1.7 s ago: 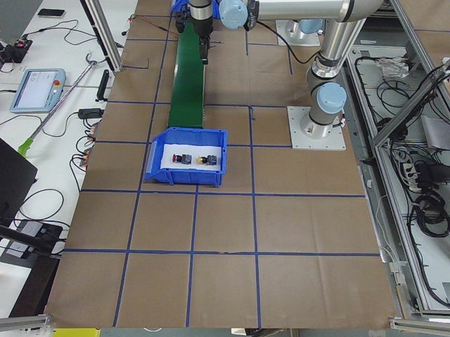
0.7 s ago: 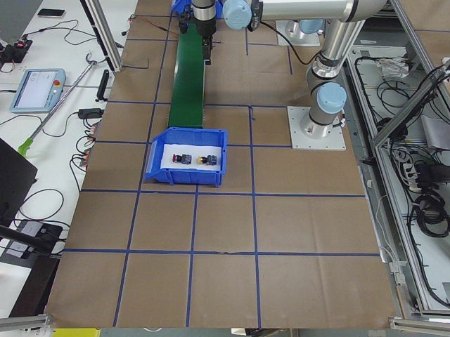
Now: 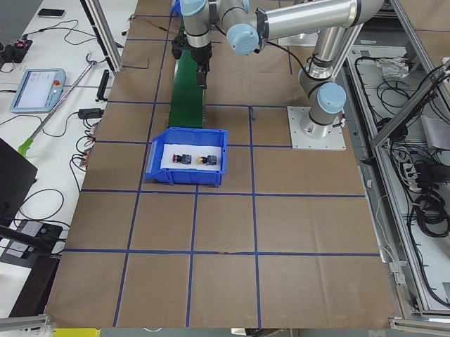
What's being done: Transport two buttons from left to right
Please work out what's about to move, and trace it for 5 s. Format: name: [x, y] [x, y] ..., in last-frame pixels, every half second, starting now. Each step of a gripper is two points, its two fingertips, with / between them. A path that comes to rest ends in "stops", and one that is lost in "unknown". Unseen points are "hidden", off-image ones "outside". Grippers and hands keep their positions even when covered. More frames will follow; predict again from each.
yellow push button: [207, 160] [207, 160] [207, 160] [207, 160] [207, 160] [207, 160] [207, 160] [207, 160] [199, 152] [192, 139] [188, 115]
robot's left gripper: [204, 87]/[207, 71] [208, 128]/[211, 109] [208, 149]/[210, 129] [207, 157]/[209, 139] [206, 167]/[207, 149] [207, 170]/[209, 153] [208, 170]/[210, 154] [207, 166]/[208, 158] [200, 161]/[201, 152] [193, 149]/[194, 140] [182, 119]/[184, 111]

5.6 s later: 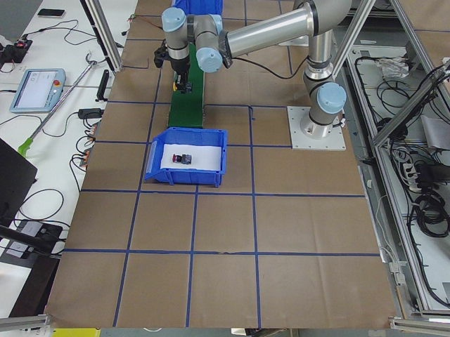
yellow push button: [183, 86] [184, 95] [184, 100] [185, 97] [185, 95] [185, 91] [186, 88] hidden hidden hidden [186, 74]
robot's left gripper: [184, 93]/[186, 86] [184, 103]/[185, 97] [185, 105]/[187, 99] [181, 102]/[184, 88] [190, 85]/[192, 70] [189, 87]/[192, 72] [189, 116]/[194, 100] [187, 144]/[192, 126] [184, 153]/[188, 135] [182, 162]/[185, 145] [182, 167]/[185, 150]

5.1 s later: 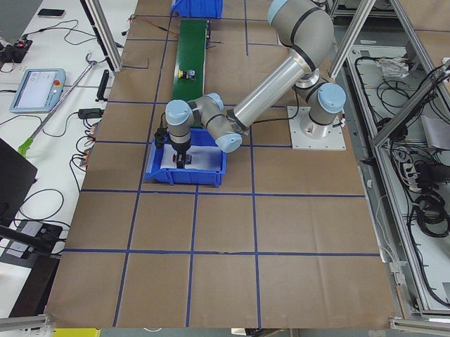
yellow push button: [186, 74] [187, 71] [187, 68] hidden hidden hidden [188, 55] hidden hidden hidden hidden
red push button: [182, 159] [182, 160] [181, 161] [181, 149] [180, 138] [179, 123] [180, 99] [181, 92] [182, 100] stops
robot's left gripper: [182, 168]/[185, 151] [181, 170]/[183, 153] [180, 168]/[181, 157] [177, 164]/[178, 157] [178, 149]/[180, 141] [178, 130]/[180, 122] [177, 101]/[179, 93] [184, 93]/[185, 87] [182, 105]/[183, 98] [184, 109]/[186, 103] [182, 110]/[184, 101]

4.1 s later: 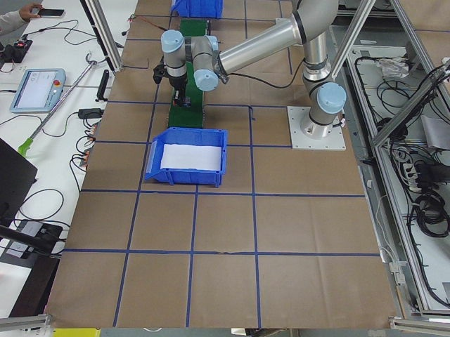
red push button: [182, 102] [183, 103] [183, 103] [184, 103] [184, 100] [184, 96] [185, 93] [185, 90] [186, 87] [186, 84] [186, 80]
robot's left gripper: [182, 106]/[183, 99] [184, 110]/[186, 103] [180, 110]/[183, 99] [179, 97]/[183, 82] [194, 75]/[197, 60] [204, 67]/[205, 53] stops
robot's right gripper: outside outside outside [203, 7]/outside [189, 22]/[191, 12] [189, 28]/[191, 19] [191, 35]/[192, 26] [192, 38]/[193, 31] [190, 13]/[191, 9] outside outside

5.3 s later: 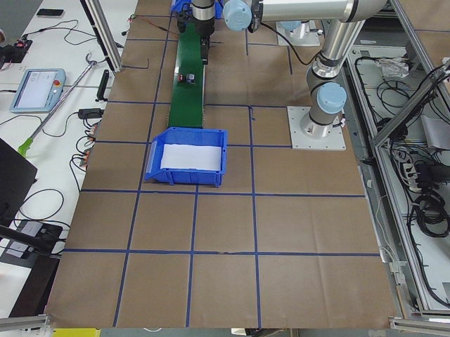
red push button: [186, 78] [187, 75] [187, 72] [187, 69] [187, 66] [188, 63] [188, 60] [188, 57] [188, 54] [189, 51] [189, 48]
robot's right gripper: outside [211, 1]/outside [209, 2]/outside outside outside [193, 3]/outside [189, 29]/[192, 19] [185, 20]/[188, 10] [186, 12]/[189, 1] stops

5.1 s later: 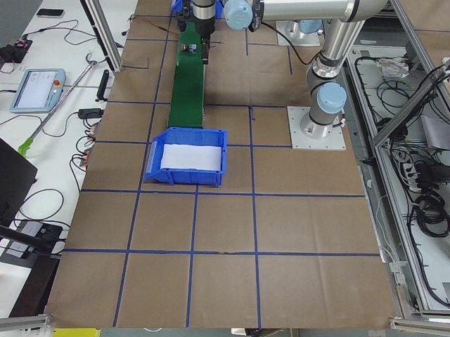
red push button: [189, 48] [189, 45] [190, 42] [190, 40] [190, 37] [190, 35] hidden hidden hidden hidden hidden
robot's right gripper: [186, 11]/[189, 1] [187, 12]/[189, 1] [187, 15]/[190, 5] [187, 22]/[190, 13] [190, 33]/[192, 24] [193, 37]/[195, 27] [194, 36]/[196, 28] [189, 25]/[189, 21] outside outside outside

